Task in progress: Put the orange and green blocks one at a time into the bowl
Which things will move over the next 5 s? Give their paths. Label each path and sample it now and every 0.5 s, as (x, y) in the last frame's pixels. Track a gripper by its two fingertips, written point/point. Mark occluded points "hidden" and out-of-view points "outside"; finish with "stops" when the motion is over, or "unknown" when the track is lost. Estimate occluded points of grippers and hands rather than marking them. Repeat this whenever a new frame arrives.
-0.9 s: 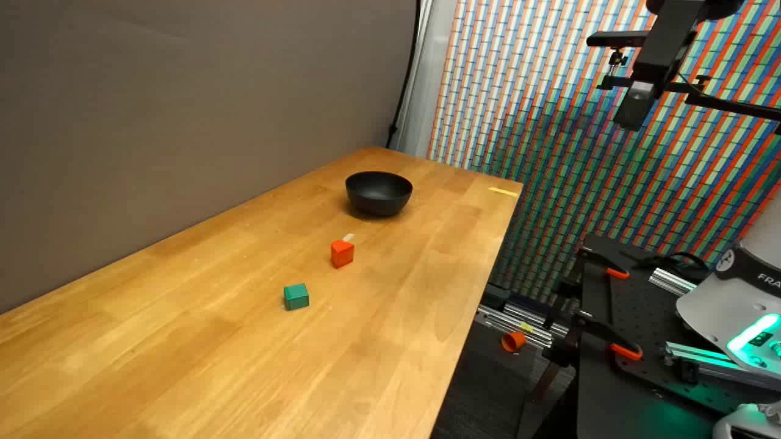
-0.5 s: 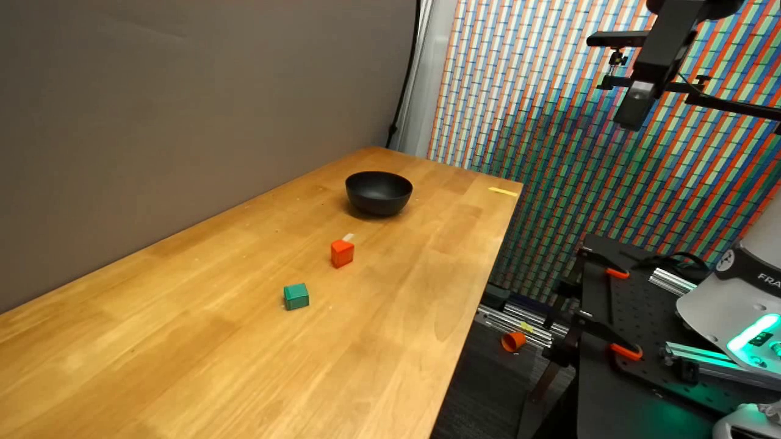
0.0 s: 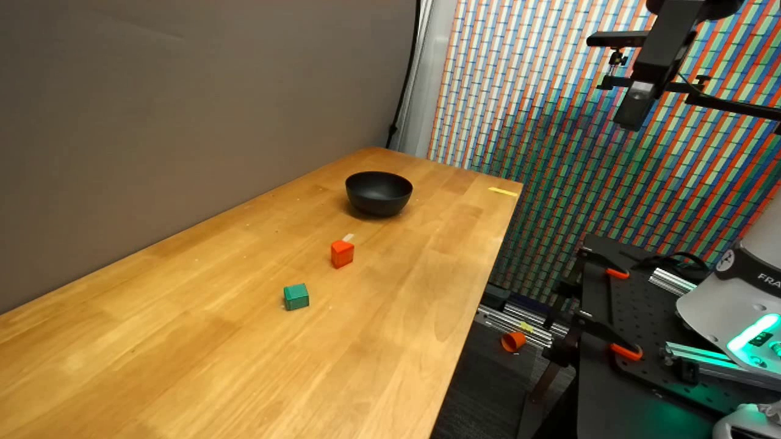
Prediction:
orange block: (342, 254) (342, 254) (342, 254) (342, 254) (342, 254) (342, 254) (342, 254) (334, 250) (333, 250) (333, 250) (340, 235)
gripper: (626, 128)/(622, 124) (626, 128)/(622, 124) (626, 128)/(622, 124) (592, 139)/(580, 138) (514, 179)/(496, 188) (441, 209)/(421, 226) (372, 241)/(347, 262) (336, 244)/(308, 265) (338, 231)/(308, 253) (347, 242)/(320, 262) (348, 241)/(334, 250)

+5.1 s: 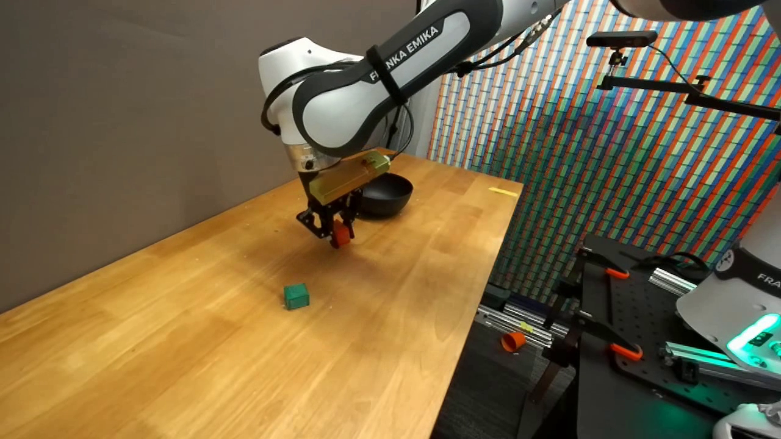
orange block: (340, 233) (360, 199) (379, 188) (383, 196) stops
green block: (295, 296) (295, 296) (295, 296) (295, 296) (295, 296) (296, 296) (302, 279) (331, 212) (359, 184) (365, 193) (367, 198)
gripper: (350, 235)/(337, 244) (372, 187)/(360, 194) (383, 180)/(361, 191) (350, 218)/(309, 232) (330, 264)/(283, 282) (320, 292)/(281, 311) (308, 283)/(290, 293) (339, 210)/(324, 216) (369, 183)/(355, 187) (381, 171)/(355, 176) (386, 189)/(347, 194)

